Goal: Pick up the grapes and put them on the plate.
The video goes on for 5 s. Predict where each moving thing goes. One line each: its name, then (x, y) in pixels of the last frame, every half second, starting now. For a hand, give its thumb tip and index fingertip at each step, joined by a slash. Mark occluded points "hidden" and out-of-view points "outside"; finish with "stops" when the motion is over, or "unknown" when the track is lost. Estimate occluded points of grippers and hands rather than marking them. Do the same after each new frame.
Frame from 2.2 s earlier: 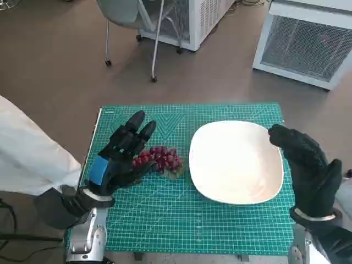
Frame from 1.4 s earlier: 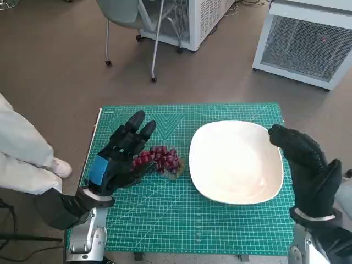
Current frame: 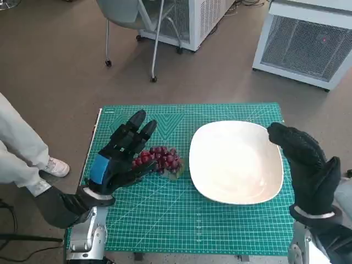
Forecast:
left black-gloved robot hand: (155, 163)/(155, 122) (155, 168)/(155, 122) (150, 172)/(159, 126) (152, 173)/(166, 130) (157, 172)/(171, 132) (160, 172)/(171, 136) (160, 171)/(170, 139) (161, 170)/(170, 143) (161, 168)/(170, 146) stops

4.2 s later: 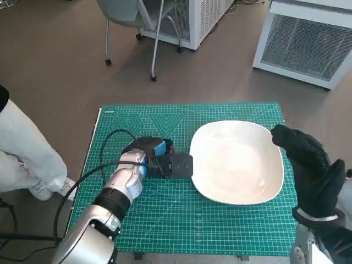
bunch of red grapes: (155, 161) (154, 159) (154, 158) (153, 153) (152, 145) (150, 137) (150, 127) (162, 130) (202, 142) (230, 140) (233, 145)
left black-gloved robot hand: (161, 168)/(171, 147) (161, 167)/(169, 146) (161, 165)/(168, 146) (160, 161)/(167, 140) (159, 154)/(167, 132) (158, 147)/(167, 122) (159, 141)/(168, 110) (171, 143)/(181, 113) (207, 153)/(223, 124) (232, 152)/(253, 122) (233, 156)/(255, 127)
right black-gloved robot hand: (340, 161)/(274, 129) (340, 161)/(274, 129) (340, 160)/(274, 129) (340, 160)/(274, 129) (340, 160)/(274, 129) (340, 159)/(273, 128) (339, 158)/(273, 127) (337, 157)/(272, 126) (336, 156)/(271, 126) (345, 160)/(277, 128) (350, 164)/(282, 130)

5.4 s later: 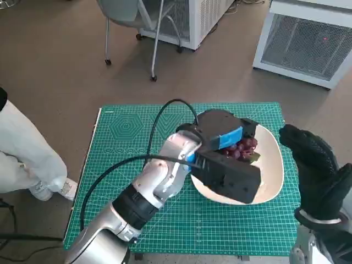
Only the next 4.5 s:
bunch of red grapes: (232, 147) (236, 160) (240, 173) stops
left black-gloved robot hand: (232, 158)/(255, 128) (233, 163)/(259, 127) (234, 167)/(263, 127) (225, 156)/(245, 107) (185, 147)/(190, 105) (157, 148)/(159, 108) (150, 154)/(152, 113) (151, 157)/(153, 115) (155, 159)/(156, 116) (159, 161)/(159, 117)
right black-gloved robot hand: (350, 164)/(282, 129) (350, 164)/(282, 129) (349, 164)/(281, 129) (344, 163)/(277, 129) (339, 160)/(273, 127) (336, 158)/(271, 125) (334, 158)/(269, 125) (328, 156)/(264, 125) (320, 153)/(258, 124) (313, 150)/(253, 123)

